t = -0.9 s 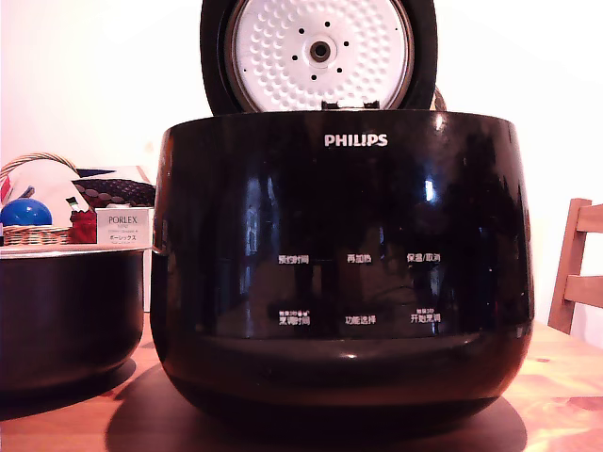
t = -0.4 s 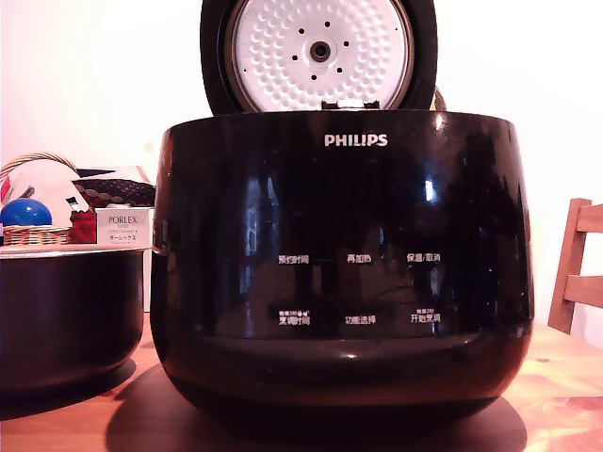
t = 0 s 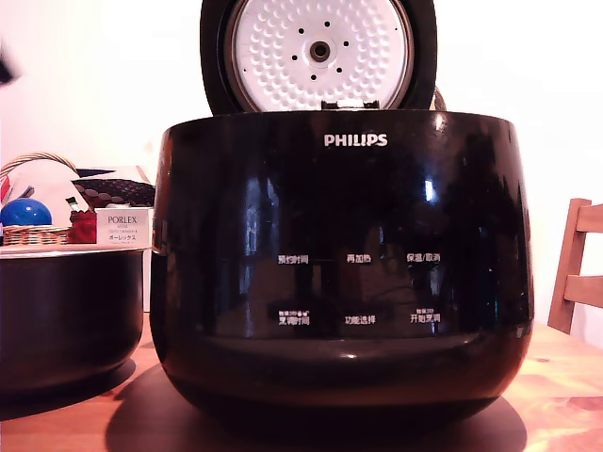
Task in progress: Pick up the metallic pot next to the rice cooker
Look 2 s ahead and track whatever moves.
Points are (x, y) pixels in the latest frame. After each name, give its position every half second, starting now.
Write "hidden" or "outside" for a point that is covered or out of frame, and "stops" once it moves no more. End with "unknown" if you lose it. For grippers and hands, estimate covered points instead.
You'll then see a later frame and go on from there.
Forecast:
dark metallic pot: (62, 322) (62, 322) (62, 322) (62, 322) (42, 298)

